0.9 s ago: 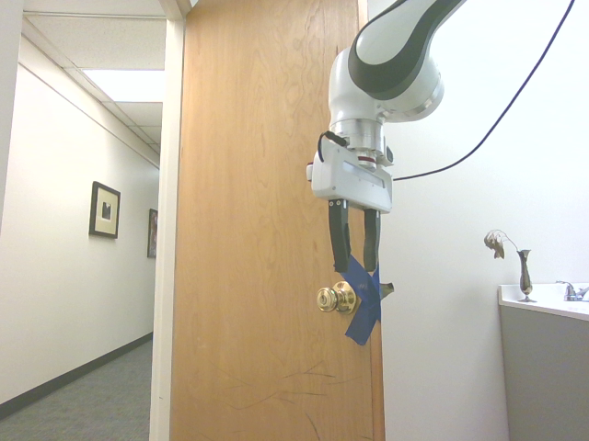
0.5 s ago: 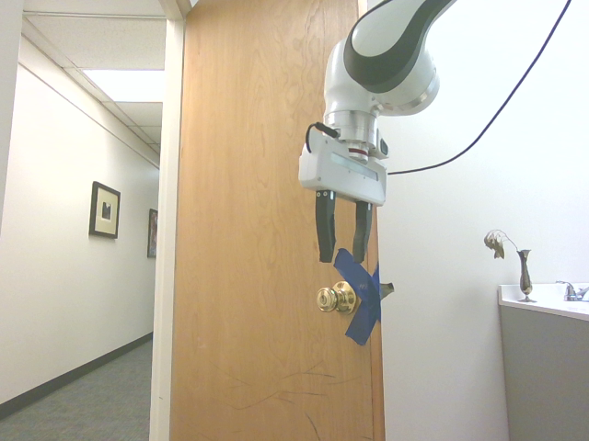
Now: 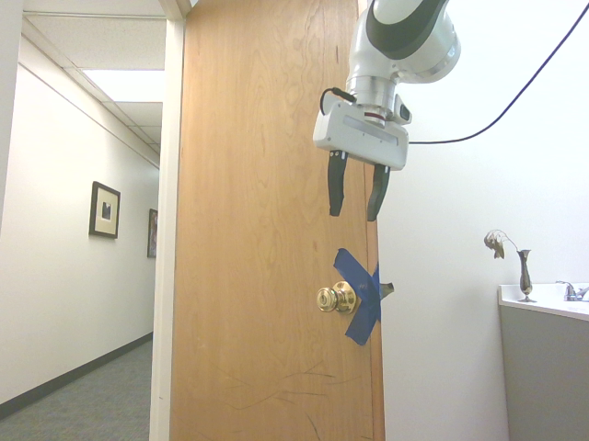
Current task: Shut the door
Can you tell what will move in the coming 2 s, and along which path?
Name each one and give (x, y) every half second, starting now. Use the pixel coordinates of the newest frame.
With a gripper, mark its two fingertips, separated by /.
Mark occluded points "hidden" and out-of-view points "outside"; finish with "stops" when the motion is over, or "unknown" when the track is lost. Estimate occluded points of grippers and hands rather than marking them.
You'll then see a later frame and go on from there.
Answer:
robot gripper: (334, 214)/(371, 220) (378, 209)/(416, 216) (418, 213)/(457, 219) (402, 223)/(441, 231) (352, 236)/(388, 246)

